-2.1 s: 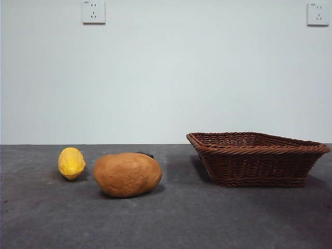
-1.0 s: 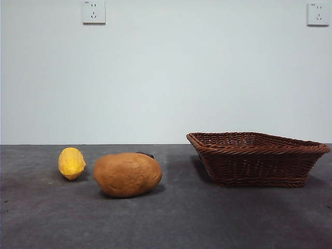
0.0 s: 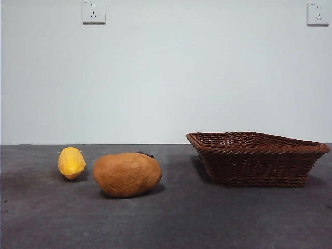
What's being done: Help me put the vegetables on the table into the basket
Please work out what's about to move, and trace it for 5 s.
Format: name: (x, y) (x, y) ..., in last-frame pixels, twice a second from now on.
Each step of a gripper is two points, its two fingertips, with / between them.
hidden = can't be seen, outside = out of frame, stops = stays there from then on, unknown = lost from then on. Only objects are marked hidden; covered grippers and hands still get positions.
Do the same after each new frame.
brown wicker basket: (258, 159) (258, 159) (258, 159) (258, 159) (258, 159) (261, 135) (270, 96) (269, 71) (264, 71) (271, 75) (269, 78)
yellow corn cob: (71, 163) (71, 163) (71, 163) (71, 163) (71, 163) (71, 163) (71, 163) (71, 163) (70, 163) (96, 117) (150, 69)
left gripper: outside (0, 112)/(13, 99) (0, 115)/(24, 101) (0, 131)/(19, 116) (0, 134)/(15, 119) (3, 132)/(30, 117) (22, 139)/(64, 128) (42, 157)/(90, 152) (51, 164)/(87, 163) (85, 117)/(107, 114) (140, 73)/(160, 64)
right gripper: outside (323, 70)/(331, 91) (274, 98)/(325, 118) (261, 126)/(306, 140) (274, 146)/(298, 145) (284, 120)/(292, 117) (296, 78)/(303, 75) (298, 54)/(306, 50) (292, 53)/(300, 49) (298, 58)/(306, 54) (297, 60)/(304, 56)

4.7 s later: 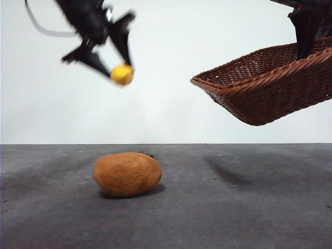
brown wicker basket: (275, 79) (264, 77) (252, 76) (264, 86) (276, 91) (276, 90) (276, 89) (270, 87) (260, 83) (250, 81) (257, 87)
yellow corn cob: (122, 74) (176, 65) (203, 72) (215, 93) (232, 98) (231, 95) (231, 95) (224, 92) (210, 89) (197, 88) (204, 94)
large brown potato: (127, 175) (127, 175) (127, 175) (127, 175) (127, 175) (127, 175) (132, 164) (172, 73) (215, 32) (239, 73) (245, 91)
left gripper: (111, 76)/(131, 68) (165, 71)/(186, 59) (190, 71)/(225, 52) (147, 43)/(189, 15) (109, 67)/(132, 42) (122, 147)/(138, 148) (128, 161)/(145, 170) (159, 78)/(184, 68) (195, 39)/(231, 19) (213, 70)/(268, 42) (123, 82)/(165, 70)
right gripper: (302, 61)/(310, 57) (292, 59)/(300, 55) (281, 58)/(289, 53) (291, 68)/(299, 63) (306, 73)/(313, 68) (306, 71)/(314, 66) (306, 71)/(313, 66) (301, 68)/(309, 63) (289, 64)/(297, 59) (277, 61)/(285, 56) (281, 69)/(289, 63)

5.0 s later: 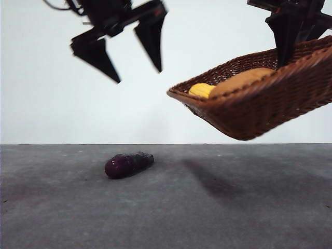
brown wicker basket: (258, 88) (263, 90) (263, 90) (263, 90) (252, 79) (242, 72) (251, 90) (266, 134) (263, 149) (261, 160) (261, 160)
yellow corn cob: (204, 94) (211, 96) (212, 96) (212, 96) hidden hidden (197, 93) (221, 123) (219, 137) (217, 146) (217, 146)
large brown potato: (245, 92) (252, 95) (253, 95) (253, 95) (238, 81) (225, 73) (235, 93) (244, 134) (242, 146) (241, 155) (241, 155)
dark purple eggplant: (129, 165) (129, 165) (125, 164) (137, 103) (194, 45) (204, 35) hidden (249, 122) hidden hidden hidden
left gripper: (119, 82)/(160, 72) (102, 156)/(141, 156) (105, 161)/(129, 167) (117, 102)/(139, 105) (170, 52)/(199, 41) (188, 47)/(218, 24) (175, 41)/(200, 0) outside outside outside outside
right gripper: (282, 69)/(289, 64) (287, 72)/(295, 67) (287, 72)/(295, 67) (287, 72)/(295, 67) (279, 61)/(287, 56) (271, 53)/(278, 49) (275, 71)/(283, 67) (288, 118)/(299, 116) (283, 115)/(313, 124) (292, 67)/(323, 78) outside

